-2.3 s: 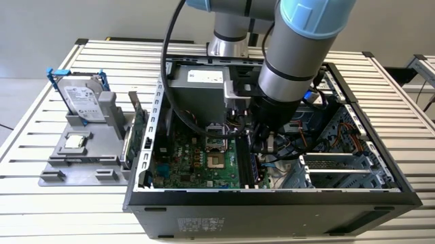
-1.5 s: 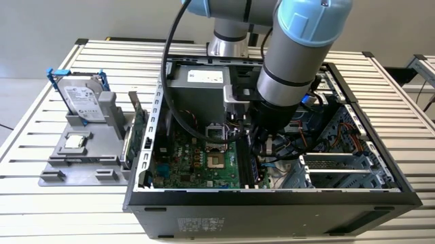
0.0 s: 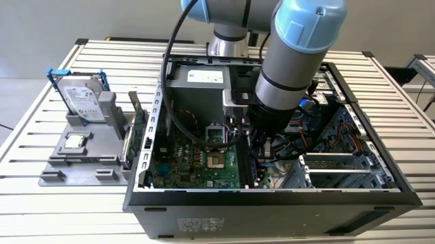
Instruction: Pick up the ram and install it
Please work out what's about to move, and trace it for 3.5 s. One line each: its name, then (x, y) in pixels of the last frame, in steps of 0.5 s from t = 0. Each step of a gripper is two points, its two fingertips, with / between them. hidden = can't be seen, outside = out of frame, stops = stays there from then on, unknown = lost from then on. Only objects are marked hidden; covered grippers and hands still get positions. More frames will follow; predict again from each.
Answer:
gripper: (252, 155)/(252, 155) (253, 154)/(253, 154) (254, 151)/(254, 151) (255, 148)/(255, 148) (256, 145)/(256, 145) (257, 141)/(257, 141) (258, 138)/(258, 138) (259, 137)/(259, 137)

